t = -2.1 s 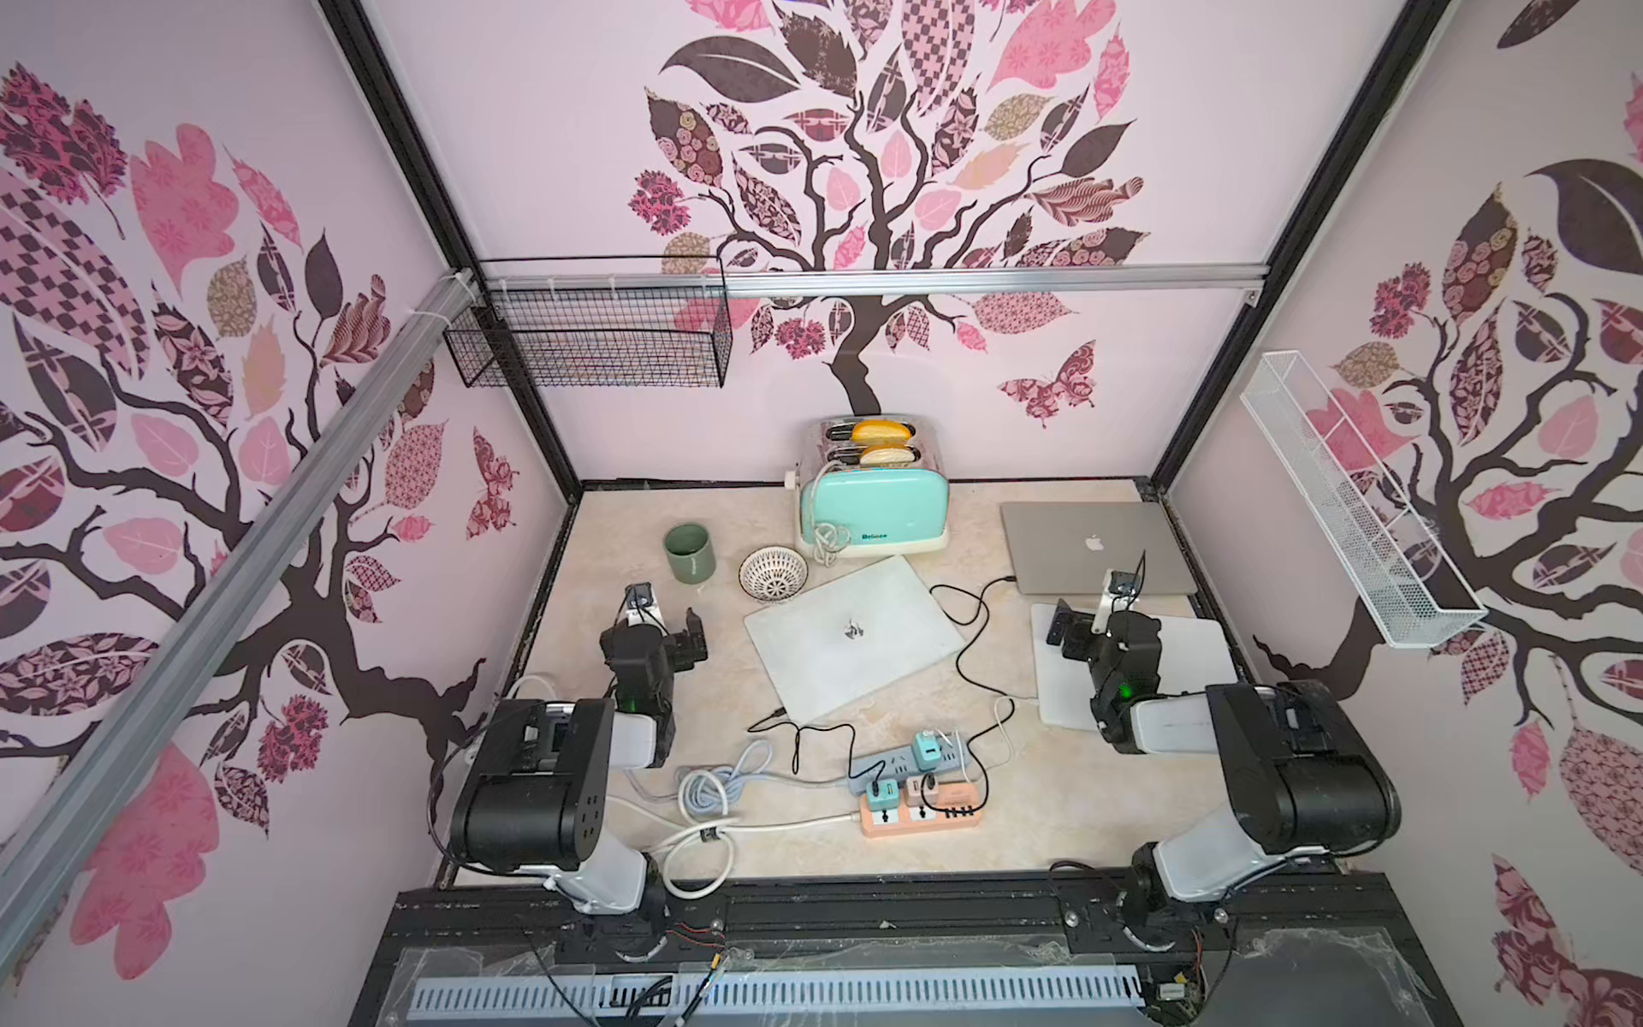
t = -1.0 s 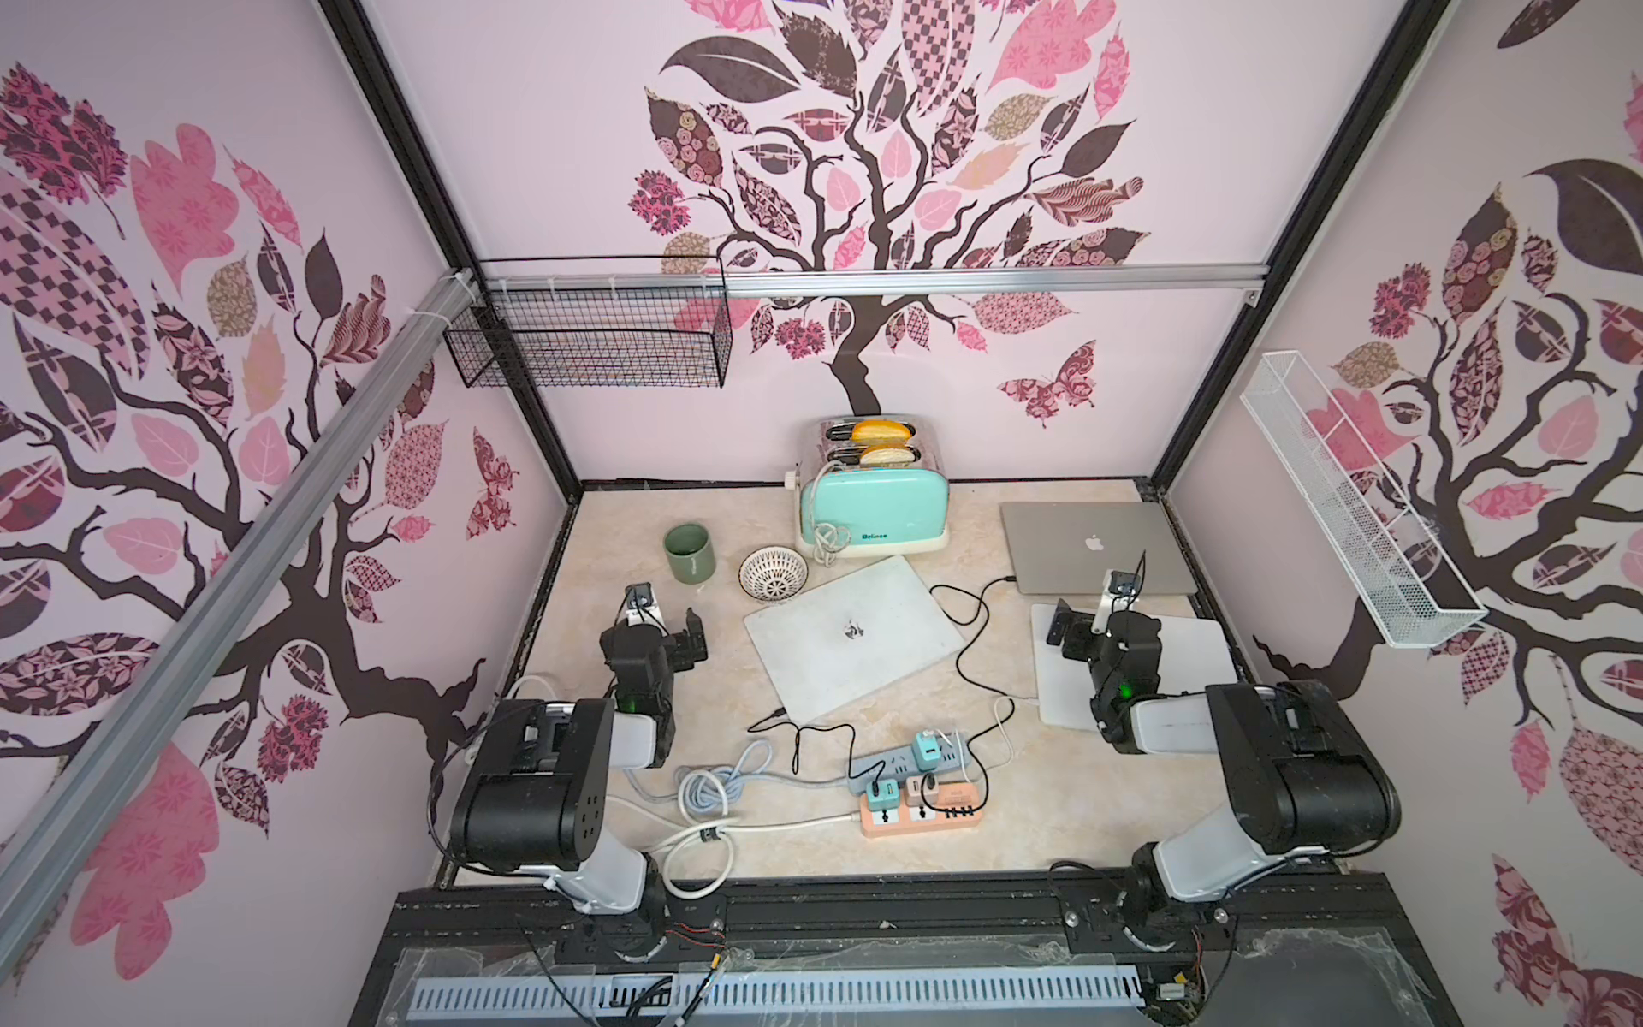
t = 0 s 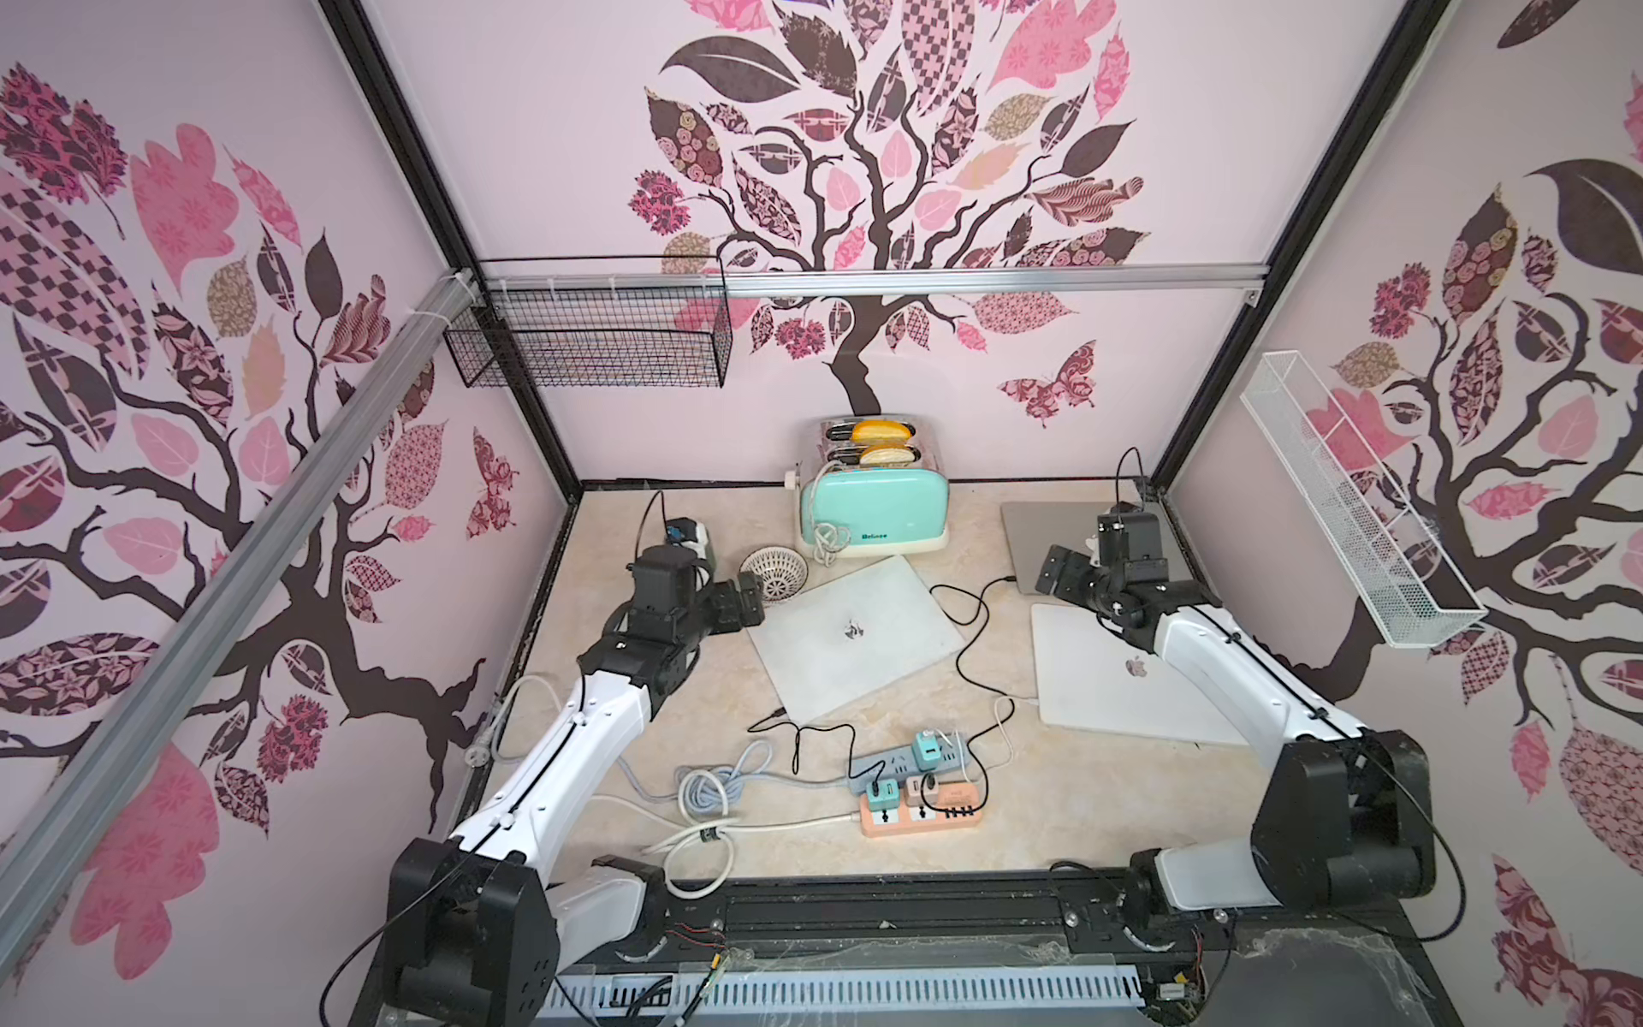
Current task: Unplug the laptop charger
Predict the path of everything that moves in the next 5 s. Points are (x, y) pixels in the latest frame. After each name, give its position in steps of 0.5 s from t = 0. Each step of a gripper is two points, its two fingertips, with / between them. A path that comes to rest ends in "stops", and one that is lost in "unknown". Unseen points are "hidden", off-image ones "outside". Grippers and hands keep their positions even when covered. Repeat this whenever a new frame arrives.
robot's left gripper: (697, 589)/(759, 580) (785, 636)/(843, 637) (806, 675)/(861, 680) (823, 719)/(874, 720) (824, 716)/(877, 716) (826, 714)/(875, 711) (841, 719)/(888, 718) (861, 725)/(906, 725) (872, 734)/(913, 731) (880, 736)/(920, 732) (886, 733)/(923, 728)
robot's right gripper: (1043, 567)/(1103, 589) (1007, 607)/(1062, 633) (972, 659)/(1021, 678) (922, 705)/(966, 701) (926, 734)/(959, 725) (932, 746)/(946, 740) (929, 747)/(955, 736) (925, 731)/(936, 727) (936, 724)/(937, 724) stops

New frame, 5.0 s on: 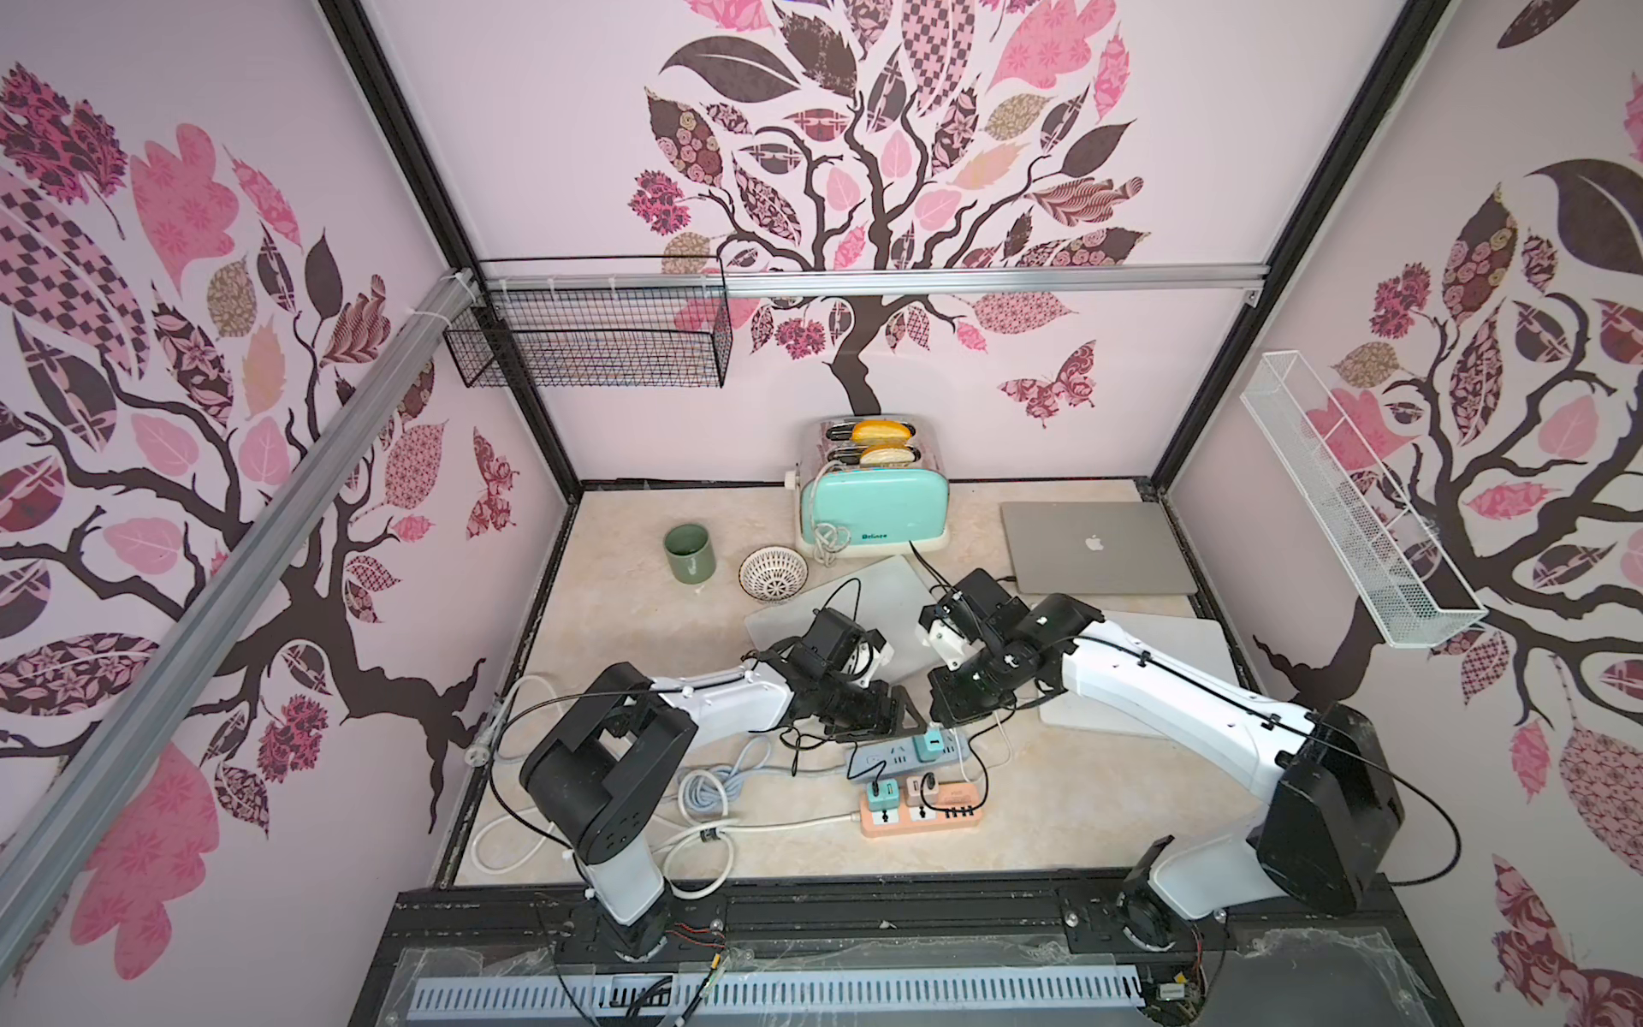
white charger: (950, 737) (952, 737) (950, 725) (946, 695) (950, 673) (940, 677) (940, 696) (940, 698) (940, 698) hidden hidden
robot's left gripper: (886, 733)/(923, 728) (888, 734)/(924, 731) (894, 734)/(926, 732) (898, 734)/(929, 733) (874, 740)/(915, 740) (867, 736)/(911, 738) (874, 720)/(917, 723) (951, 670)/(986, 683) (981, 688)/(1014, 695) (986, 702)/(1012, 707) (1004, 704)/(1006, 704)
robot's right gripper: (931, 717)/(932, 717) (936, 714)/(937, 714) (938, 713)/(939, 713) (932, 688)/(934, 688) (940, 656)/(942, 656) (932, 671)/(934, 671) (933, 667)/(968, 664) (1026, 653)/(1080, 681) (1035, 674)/(1090, 713) stops

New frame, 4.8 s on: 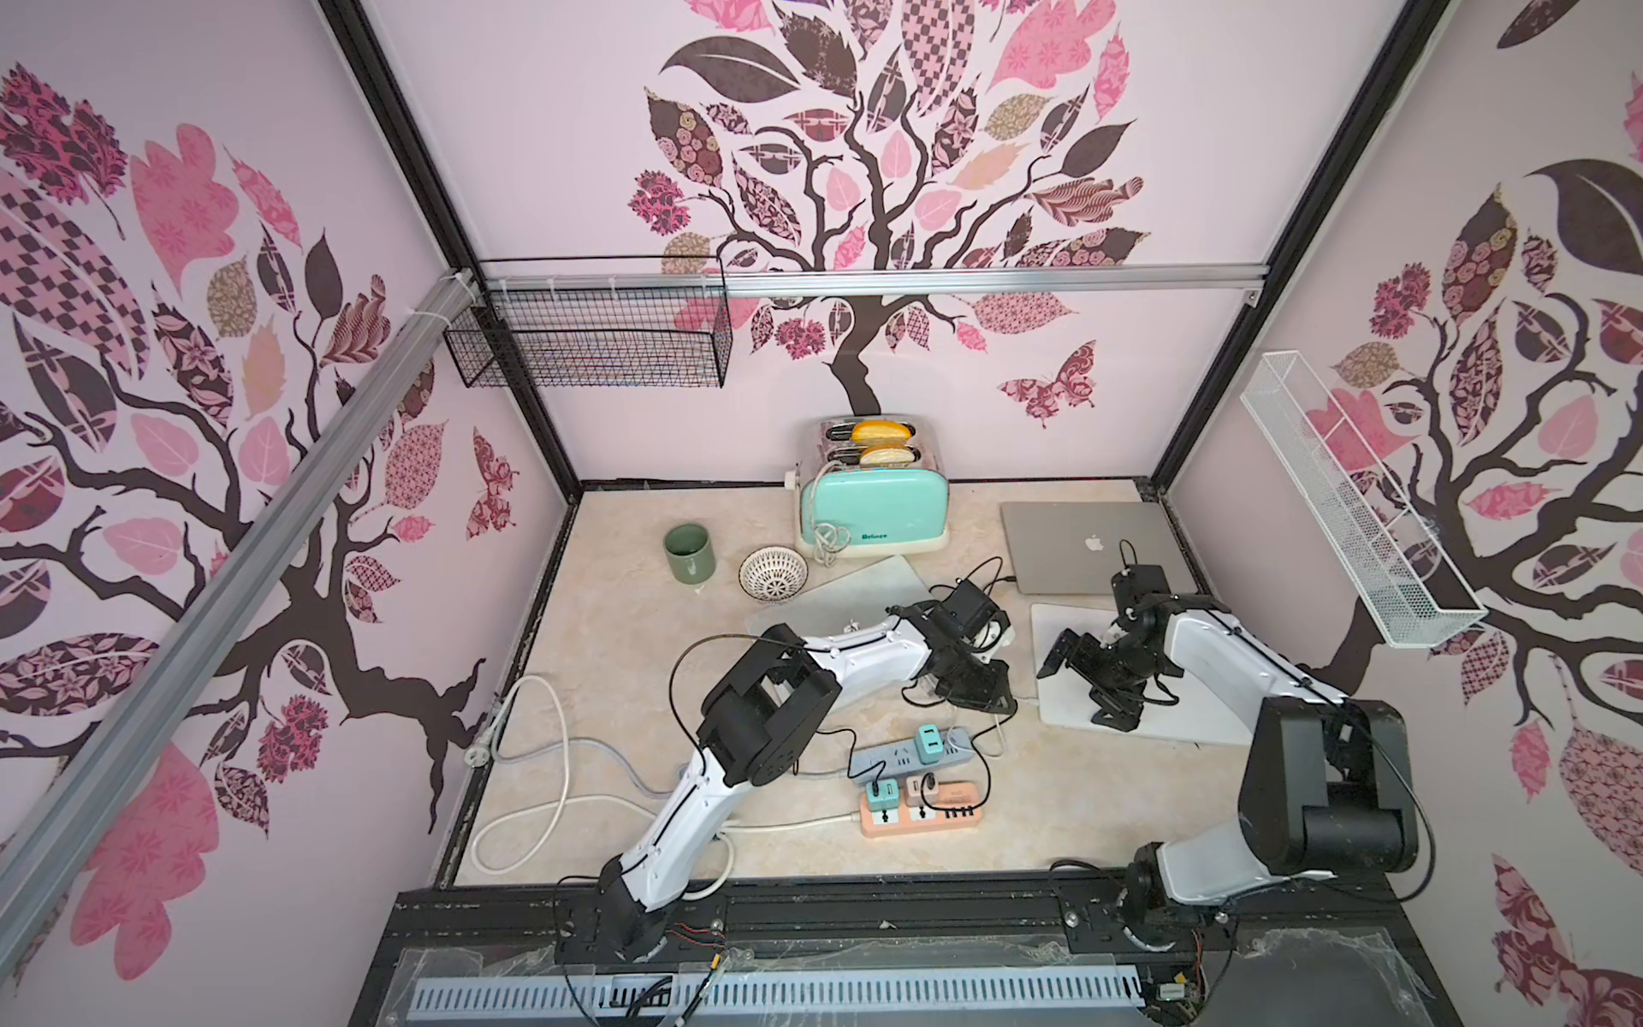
robot's left gripper: (997, 703)/(1011, 705) (991, 710)/(993, 710) (965, 693)/(977, 694) (900, 645)/(929, 646) (861, 736)/(891, 738) (861, 742)/(894, 749) (846, 754)/(881, 760) (847, 755)/(882, 762) (857, 751)/(890, 757) (872, 743)/(904, 751) (874, 742)/(906, 749)
robot's right gripper: (1040, 675)/(1091, 718) (1033, 693)/(1082, 737) (1034, 687)/(1083, 730) (979, 668)/(1038, 682) (917, 725)/(974, 721) (909, 754)/(959, 745) (916, 755)/(951, 748) (922, 761)/(939, 757) (923, 756)/(939, 752) (924, 750)/(939, 746) (933, 709)/(948, 706)

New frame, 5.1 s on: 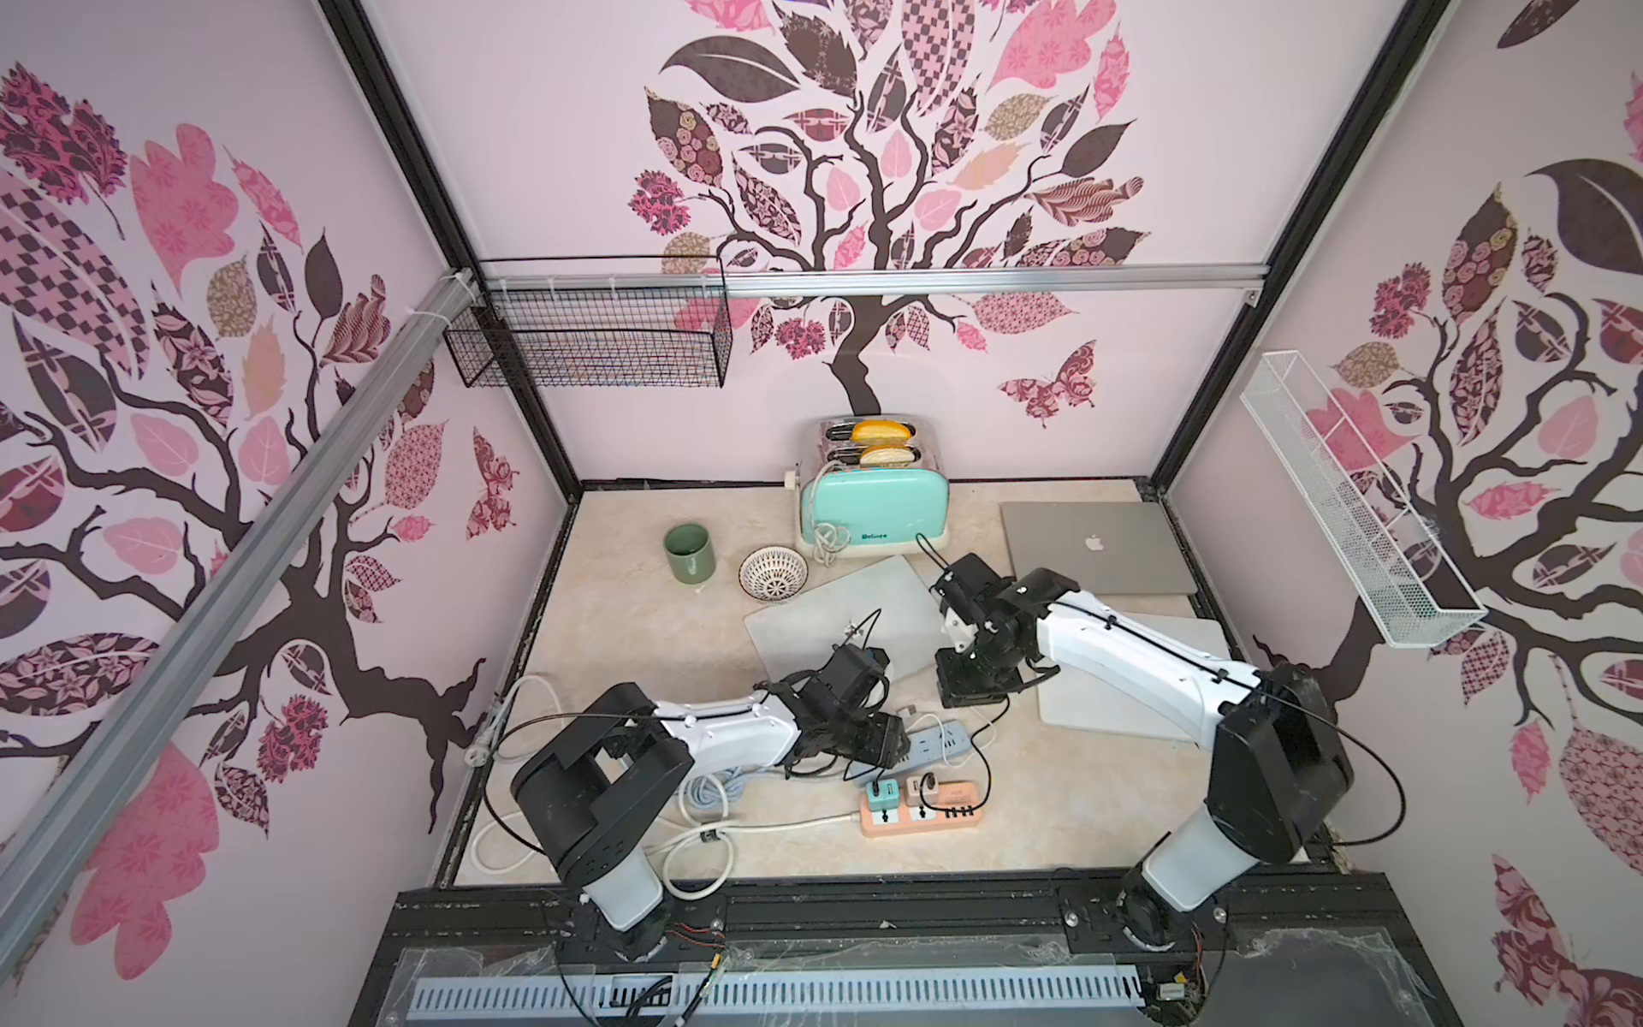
robot's left gripper: (873, 742)/(905, 750) (865, 759)/(900, 768) (860, 741)/(895, 746) (860, 724)/(895, 728) (852, 713)/(888, 718) (857, 688)/(894, 692) (874, 654)/(913, 657) (890, 601)/(933, 599) (884, 604)/(926, 601) (874, 620)/(915, 615) (867, 626)/(909, 621)
robot's right gripper: (946, 702)/(962, 700) (928, 688)/(943, 688) (934, 718)/(950, 718) (927, 709)/(963, 710) (926, 663)/(965, 662) (934, 635)/(977, 638) (977, 576)/(1008, 600) (970, 576)/(994, 605) (974, 577)/(988, 596) (979, 589)/(982, 594) (976, 591)/(977, 592)

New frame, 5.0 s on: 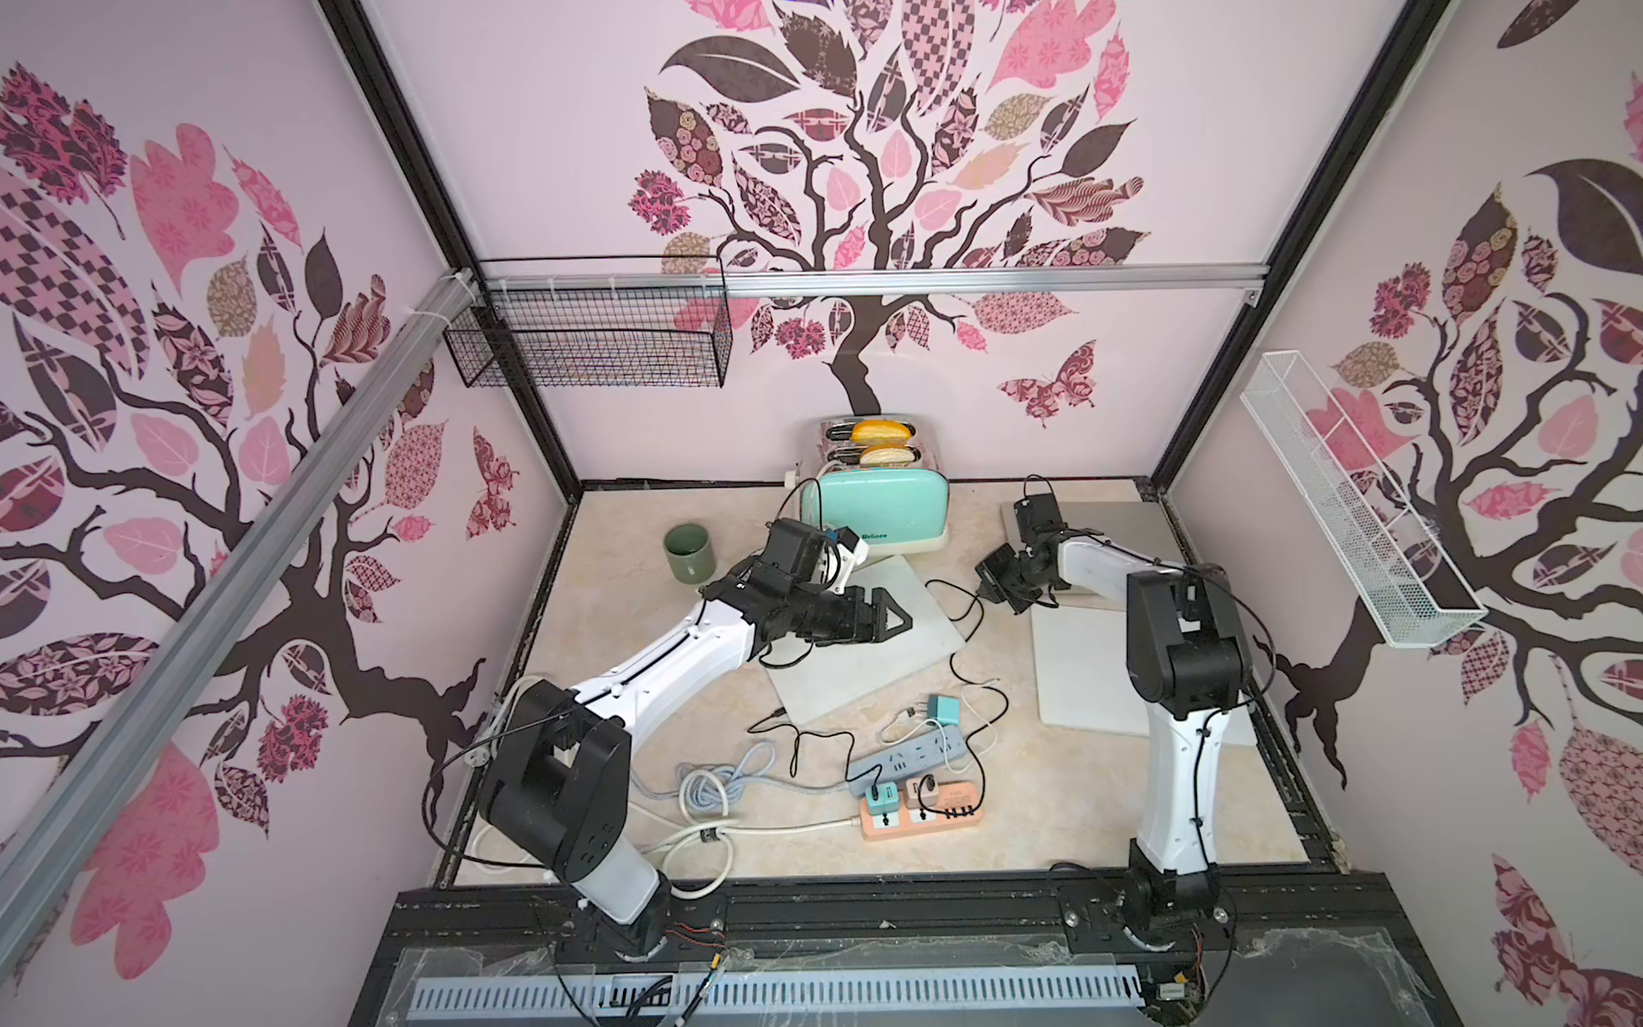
robot's left gripper: (867, 626)/(909, 621) (856, 631)/(898, 627) (845, 650)/(888, 648) (815, 702)/(861, 702) (848, 757)/(896, 765) (855, 772)/(905, 782) (864, 779)/(915, 790) stops
robot's right gripper: (976, 591)/(977, 592) (948, 590)/(949, 592) (942, 560)/(970, 585) (928, 599)/(975, 611) (942, 729)/(988, 730) (921, 778)/(962, 771) (912, 781)/(951, 768) (909, 776)/(941, 766) (913, 776)/(939, 768) (917, 781)/(938, 774) (922, 784)/(932, 781)

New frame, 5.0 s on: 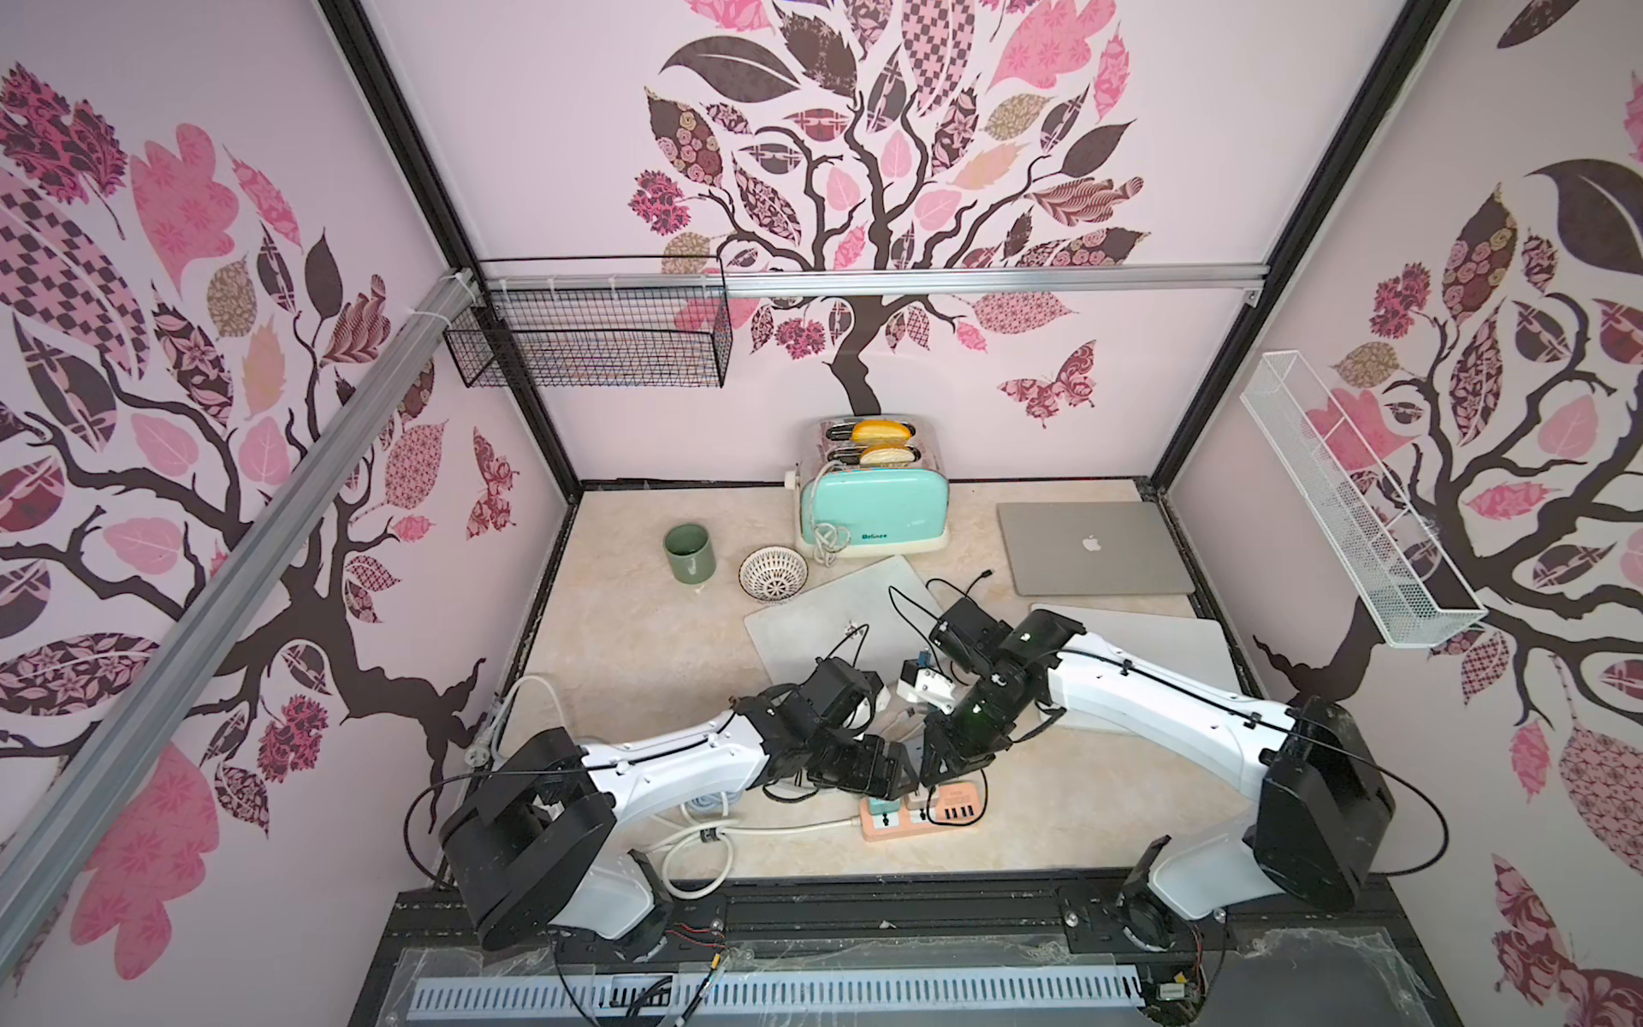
robot's right gripper: (922, 784)/(932, 781) (926, 789)/(941, 783) (923, 790)/(945, 782) (922, 789)/(935, 784) (926, 787)/(933, 785) (920, 786)/(949, 775) (924, 802)/(952, 794) (908, 806)/(934, 800) stops

